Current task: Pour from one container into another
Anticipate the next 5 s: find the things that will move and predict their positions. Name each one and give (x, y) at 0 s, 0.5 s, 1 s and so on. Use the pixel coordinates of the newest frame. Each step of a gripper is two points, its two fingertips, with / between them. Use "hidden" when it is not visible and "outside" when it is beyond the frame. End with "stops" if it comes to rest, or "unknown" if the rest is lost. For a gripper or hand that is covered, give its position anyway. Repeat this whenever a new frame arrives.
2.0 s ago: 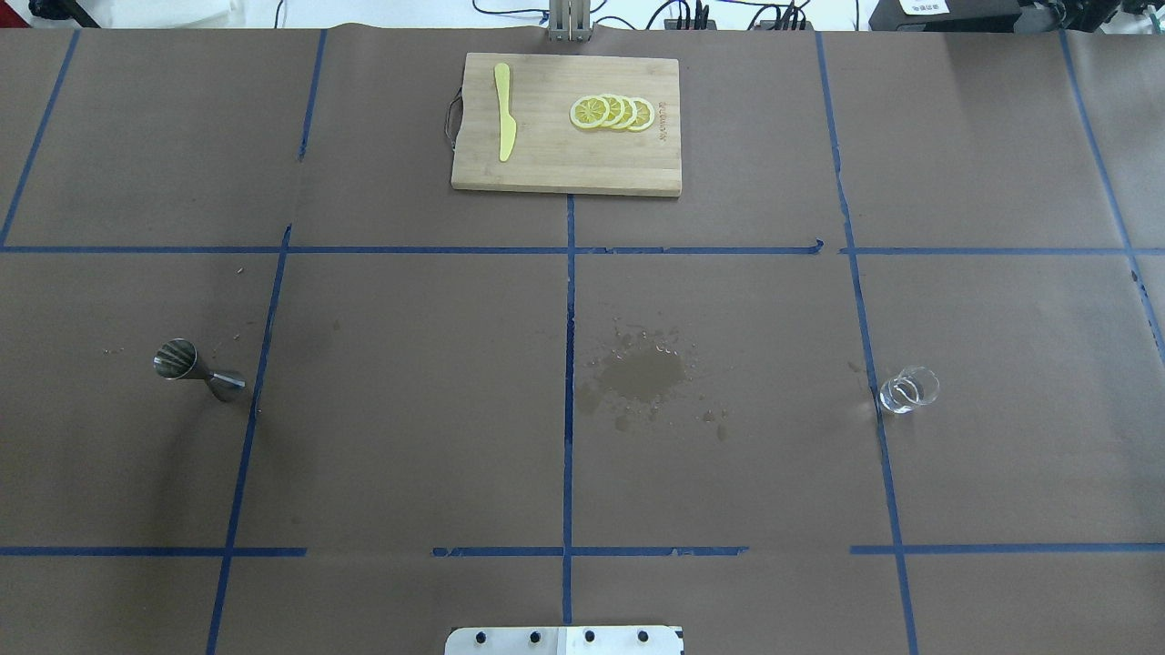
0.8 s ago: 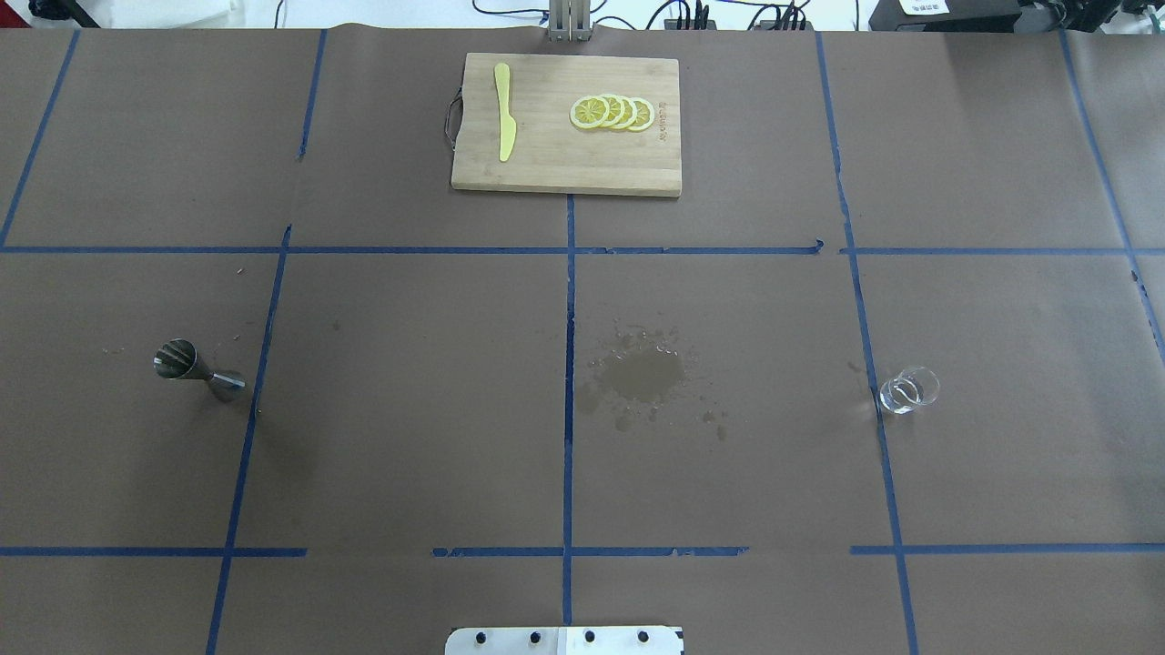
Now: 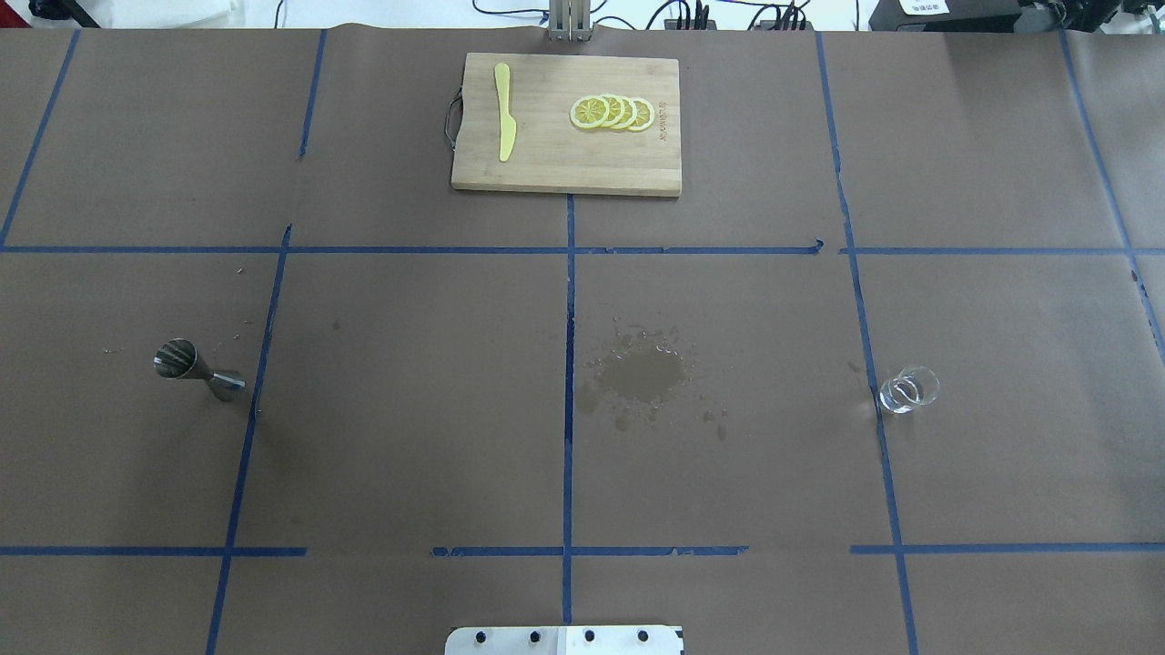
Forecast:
robot's left gripper: outside outside/(22, 289) (17, 362)/(86, 361) (110, 426)/(180, 412) (110, 443)/(184, 421) (132, 427)/(208, 405) (154, 403)/(229, 387) (182, 399)/(255, 387) (181, 392)/(249, 380) (175, 382)/(238, 371) (176, 377)/(234, 366)
robot's right gripper: outside outside outside (1119, 357)/outside (1053, 391)/(1128, 410) (1015, 406)/(1091, 425) (1013, 408)/(1089, 427) (1012, 409)/(1088, 427) (1009, 413)/(1085, 431) stops

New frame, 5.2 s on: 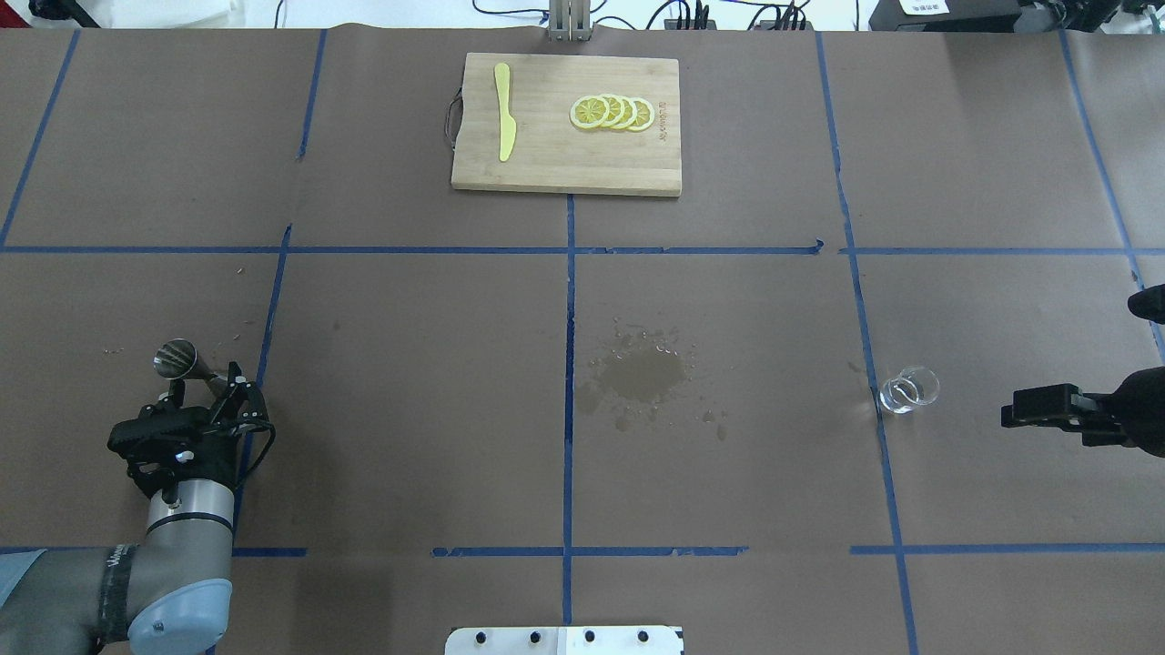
metal jigger: (198, 371) (198, 371) (198, 371) (197, 368) (198, 350) (211, 315) (246, 297) (303, 293) (341, 292) (383, 299) (396, 300)
robot's left gripper: (180, 377)/(234, 366) (184, 371)/(232, 361) (183, 365)/(228, 356) (190, 363)/(218, 356) (199, 342)/(216, 338) (217, 304)/(234, 298) (237, 291)/(255, 286) (301, 291)/(320, 288) (344, 287)/(363, 286) (396, 295)/(412, 296) (411, 296)/(427, 299)
robot's right gripper: (1005, 419)/(1081, 436) (1006, 420)/(1082, 438) (1006, 420)/(1082, 437) (1008, 422)/(1085, 439) (1006, 421)/(1084, 437) (989, 415)/(1068, 427) (934, 420)/(1013, 424) (922, 401)/(1001, 402) (907, 396)/(982, 404) stops

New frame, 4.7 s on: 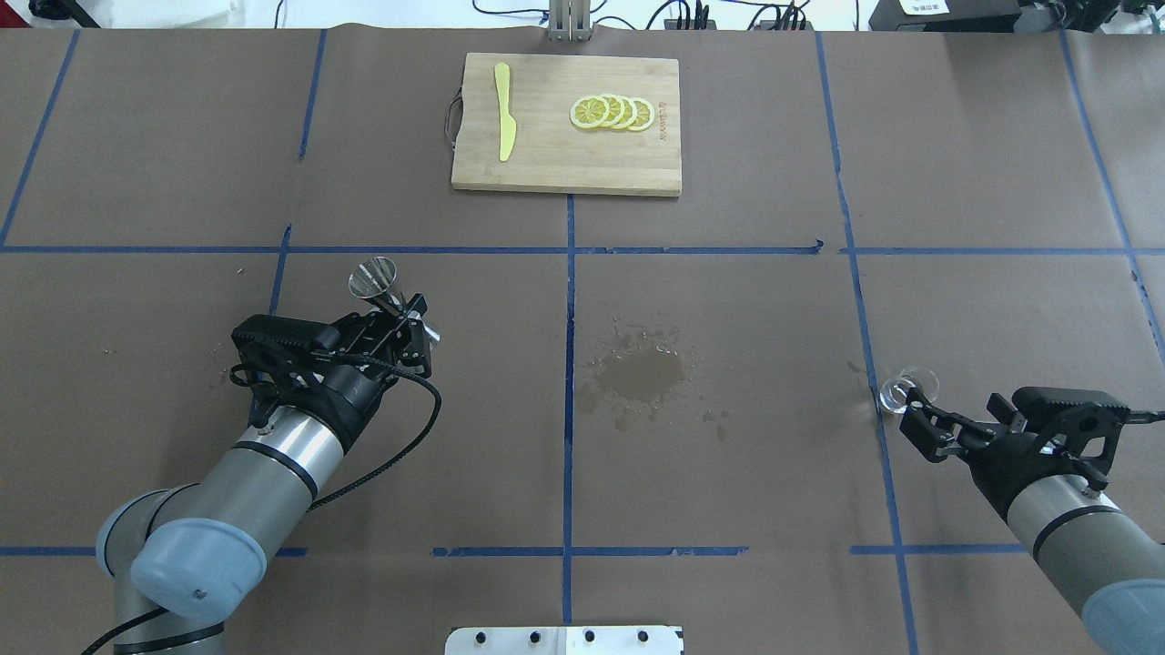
robot's right gripper: (911, 394)/(987, 399) (903, 401)/(978, 402) (885, 407)/(958, 405) (878, 406)/(950, 404) (873, 403)/(945, 401) (876, 388)/(947, 389) (877, 385)/(948, 385) (861, 384)/(929, 386) (865, 377)/(933, 380) (873, 373)/(928, 375) (881, 363)/(918, 365)

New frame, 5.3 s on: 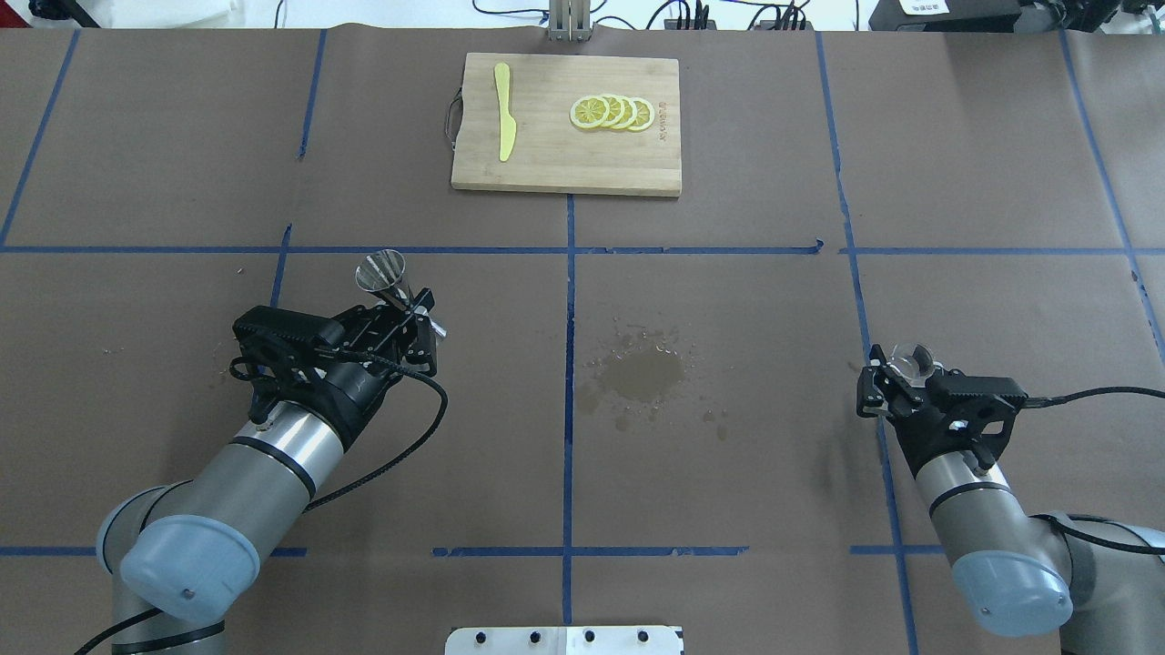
metal jigger: (401, 295) (408, 304) (443, 342) (505, 378) (547, 387) (570, 381) (592, 369) (610, 358) (622, 342) (637, 335) (648, 334)
small clear glass cup: (905, 368) (877, 337) (823, 308) (779, 289) (732, 270) (700, 253) (695, 238) stops
robot's left gripper: (413, 291)/(430, 294) (416, 295)/(433, 298) (454, 337)/(470, 341) (510, 373)/(525, 380) (554, 382)/(569, 389) (574, 373)/(588, 381) (599, 364)/(614, 372) (619, 352)/(634, 360) (626, 335)/(641, 343) (643, 333)/(657, 341) (654, 332)/(669, 340)
robot's right gripper: (875, 349)/(913, 350) (853, 324)/(895, 317) (792, 302)/(833, 286) (746, 284)/(785, 261) (702, 266)/(741, 239) (672, 253)/(707, 221) (678, 234)/(711, 200) stops

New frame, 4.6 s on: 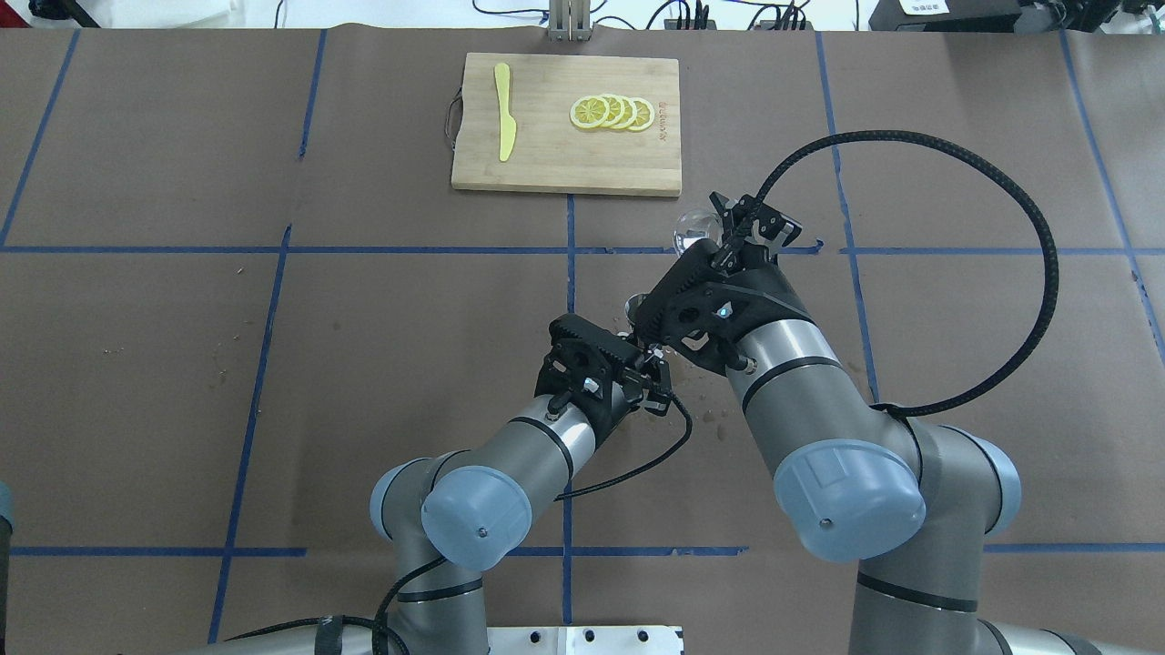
metal jigger: (641, 335) (650, 333) (656, 333) (658, 333) (659, 333) (661, 333) (670, 335) stops
robot's left gripper: (646, 333)/(660, 341) (656, 332)/(670, 339) (657, 332)/(672, 340) (659, 333)/(674, 341) (660, 335)/(675, 343) (663, 335)/(678, 343) (668, 335)/(683, 342) stops

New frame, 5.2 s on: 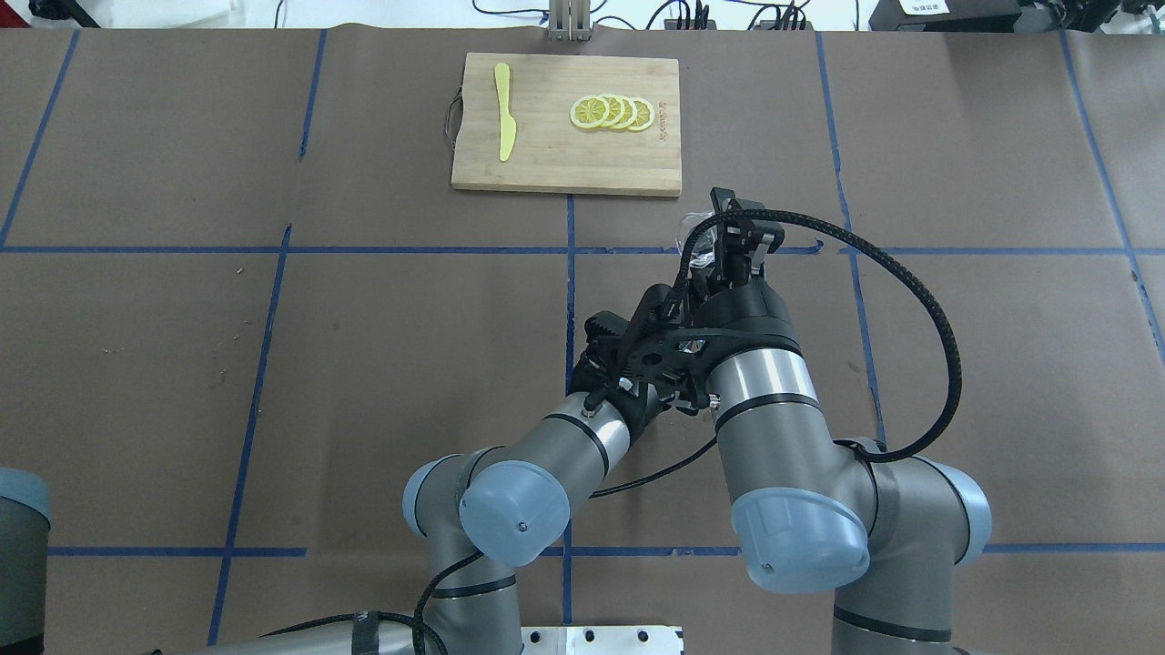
metal jigger: (675, 335) (675, 335) (675, 335) (675, 335) (675, 335) (675, 335) (673, 333) (667, 329) (605, 305) (543, 281) (451, 253)
small clear glass cup: (704, 237) (708, 233) (711, 230) (712, 228) (707, 221) (705, 215) (711, 202) (743, 166) (771, 179) (800, 192) (856, 210)
robot's left gripper: (675, 333)/(689, 341) (675, 333)/(689, 341) (675, 334)/(690, 342) (674, 334)/(689, 342) (674, 334)/(689, 342) (675, 333)/(690, 341) (673, 332)/(688, 340) (672, 329)/(686, 337) (638, 326)/(653, 334) (569, 282)/(585, 287) (447, 240)/(463, 243)
robot's right gripper: (698, 228)/(717, 191) (702, 222)/(720, 185) (707, 217)/(723, 180) (709, 215)/(723, 178) (702, 208)/(718, 170) (698, 205)/(721, 168) (699, 191)/(732, 156) (726, 154)/(769, 122) (739, 147)/(790, 125) (751, 171)/(800, 164) (832, 203)/(877, 200)

